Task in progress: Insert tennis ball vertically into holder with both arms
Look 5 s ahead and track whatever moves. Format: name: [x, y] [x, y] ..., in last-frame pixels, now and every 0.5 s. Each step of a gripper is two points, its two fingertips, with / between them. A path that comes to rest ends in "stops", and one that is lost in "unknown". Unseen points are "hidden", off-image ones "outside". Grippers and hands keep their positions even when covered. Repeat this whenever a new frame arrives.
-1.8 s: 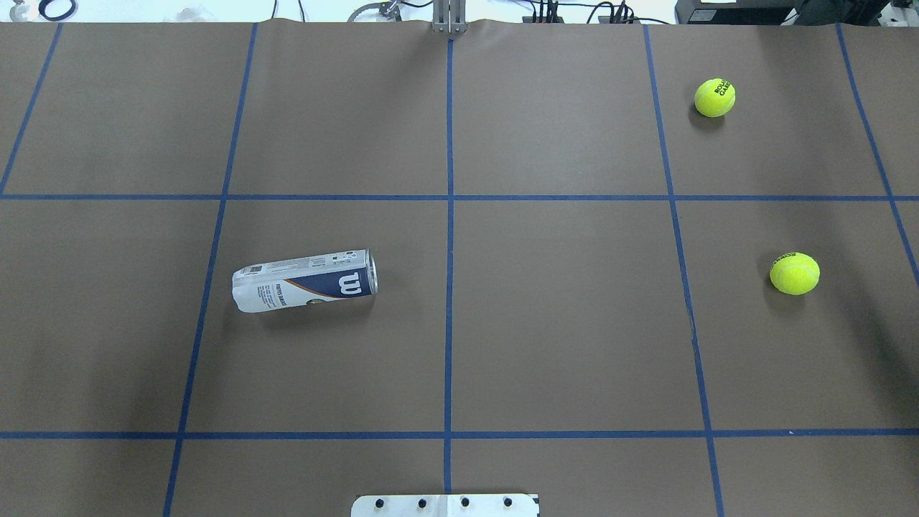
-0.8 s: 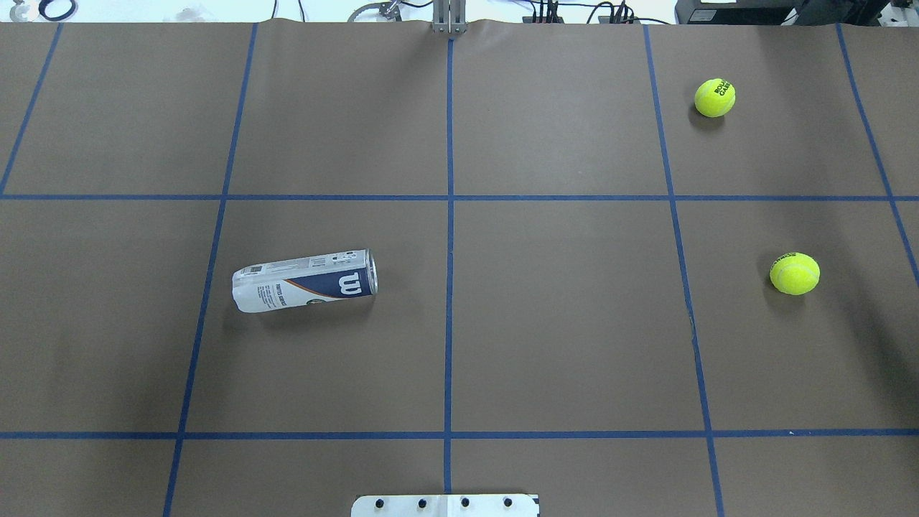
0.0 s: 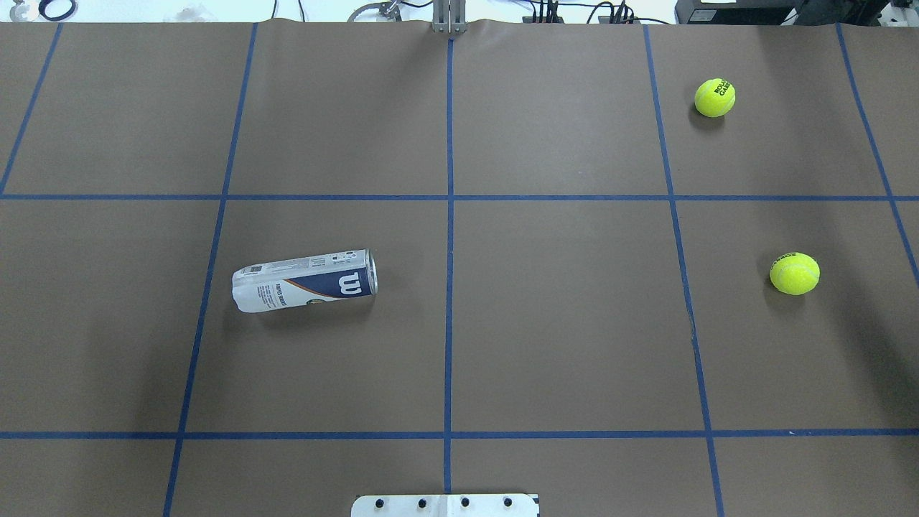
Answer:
robot's left gripper: outside outside outside outside [97, 128]/[119, 170] [253, 182]/[266, 229] [324, 209]/[334, 260] [359, 238]/[365, 292] [371, 236]/[373, 290] [369, 238]/[369, 291] [365, 243]/[366, 295]
robot's right gripper: outside outside outside outside outside outside outside outside stops

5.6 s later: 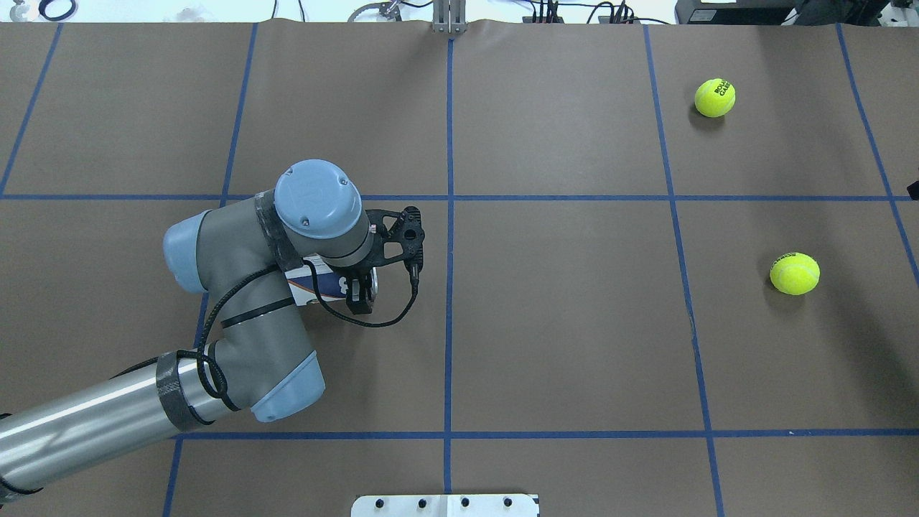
white and blue tennis ball can: [304, 281] [304, 281] [304, 281] [304, 281] [319, 273] [381, 239] [455, 210] [482, 205] [477, 205] [461, 213] [462, 220]
robot's left gripper: [363, 249]/[365, 300] [363, 253]/[366, 303] [366, 254]/[369, 302] [367, 257]/[370, 299] [381, 237]/[385, 282] [429, 185]/[448, 231] [462, 147]/[495, 186] [482, 150]/[520, 186] [459, 157]/[494, 194] [450, 168]/[484, 207] [450, 174]/[484, 212]
robot's right gripper: [914, 194]/outside [912, 194]/outside [911, 195]/outside [907, 196]/outside [904, 197]/outside [878, 201]/outside [860, 202]/[906, 192] [847, 211]/[890, 196] [833, 222]/[874, 206] [829, 241]/[869, 224] [808, 273]/[851, 255]

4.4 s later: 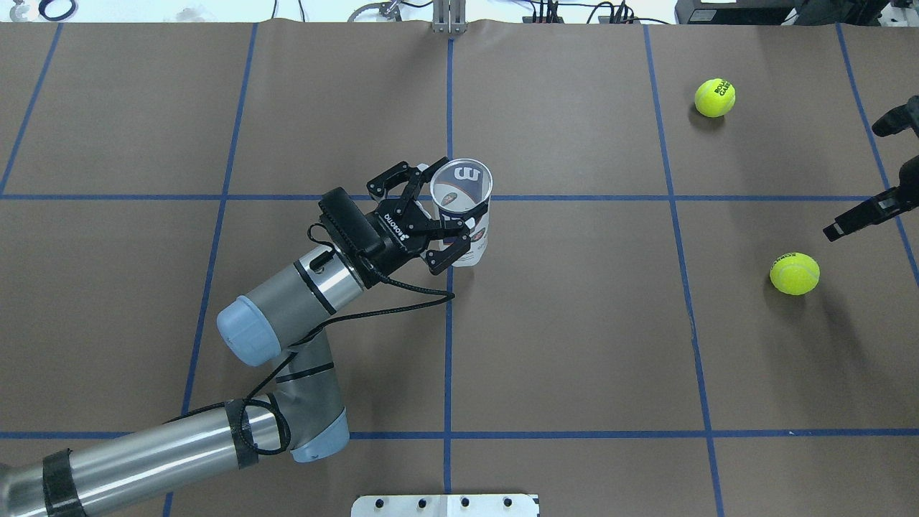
white and blue tennis ball can: [461, 211] [462, 219] [462, 221] [461, 222] [461, 225] [459, 239] stops
yellow tennis ball: [794, 273] [794, 273] [795, 272] [795, 272] [789, 266] [745, 231] [641, 179] [548, 169] [493, 175] [475, 190] [466, 202]
robot's left gripper: [449, 165]/[484, 203] [451, 174]/[484, 212] [450, 175]/[483, 214] [449, 176]/[483, 214] [449, 176]/[482, 215] [449, 194]/[481, 232] stops
robot's right gripper: [829, 235]/[870, 217] [814, 269]/[856, 251] [794, 282]/[837, 264] [778, 281]/[819, 262] [775, 276]/[806, 263] [724, 233]/[759, 225] [607, 169]/[646, 176] [514, 159]/[555, 174] [470, 163]/[513, 181] [447, 184]/[491, 202] [443, 189]/[487, 206]

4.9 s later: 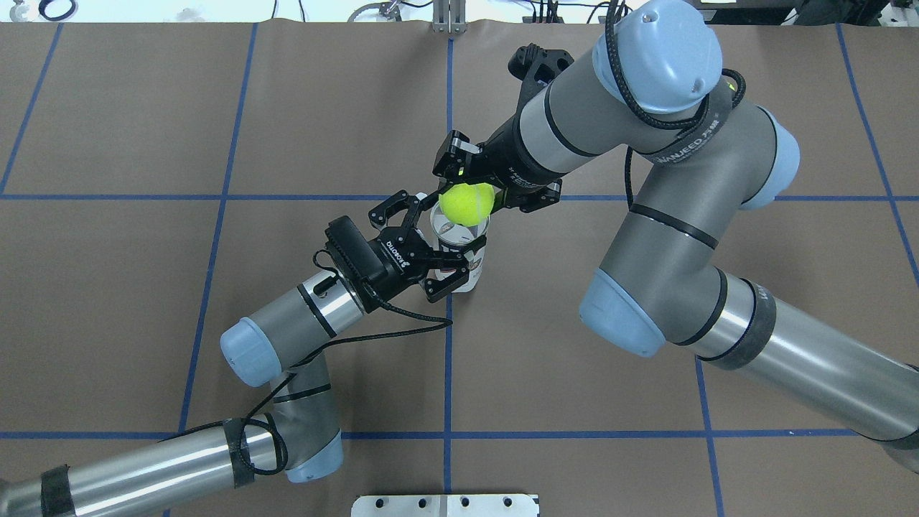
yellow tennis ball: [467, 201] [465, 205] [463, 216] [461, 263] stops
robot's right gripper: [444, 188]/[487, 206] [441, 196]/[484, 212] [439, 193]/[490, 213] [436, 189]/[496, 212] [467, 177]/[525, 201] [605, 132]/[660, 142] [699, 93]/[751, 94] [702, 84]/[751, 91] [695, 95]/[742, 102] [695, 97]/[741, 103] [697, 97]/[731, 102]

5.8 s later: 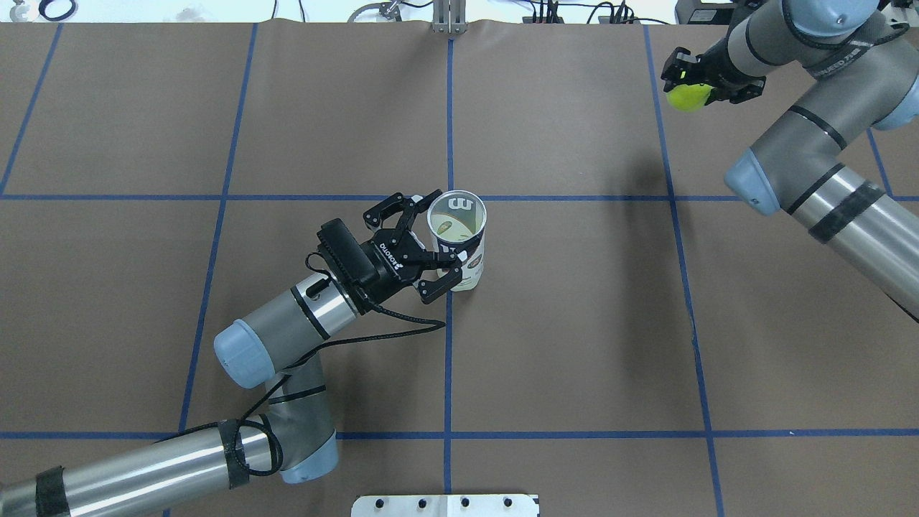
yellow tennis ball: [689, 90] [601, 138] [506, 178] [461, 188] [454, 191] [455, 194] [457, 202] [458, 215] stops
robot's right gripper: [642, 95]/[678, 110] [560, 140]/[599, 163] [472, 169]/[514, 195] [430, 177]/[472, 202] [431, 179]/[473, 204] [432, 183]/[474, 208] [433, 190]/[475, 215] [436, 197]/[486, 225] [432, 198]/[491, 231] [439, 200]/[498, 233] [445, 199]/[504, 231]

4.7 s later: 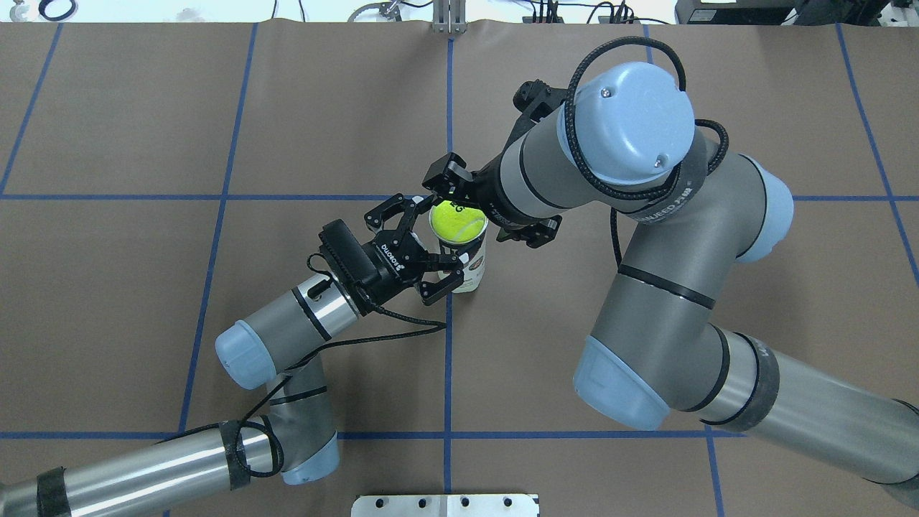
yellow tennis ball: [458, 221] [460, 222] [462, 223] [464, 224] [459, 241] stops
robot's left gripper: [442, 197]/[478, 241] [440, 195]/[479, 242] [439, 193]/[478, 240] [428, 196]/[467, 243] [422, 197]/[461, 244] [420, 197]/[458, 245] [375, 200]/[414, 250] [310, 186]/[352, 233] [196, 120]/[247, 142] [86, 77]/[140, 88] outside/[50, 113]
robot's right gripper: [442, 201]/[501, 233] [446, 198]/[505, 231] [441, 196]/[501, 229] [425, 183]/[485, 218] [412, 174]/[471, 208] [411, 174]/[470, 208] [476, 148]/[532, 184] [549, 130]/[604, 165] [649, 125]/[705, 145] [731, 119]/[789, 125] [799, 128]/[857, 127]

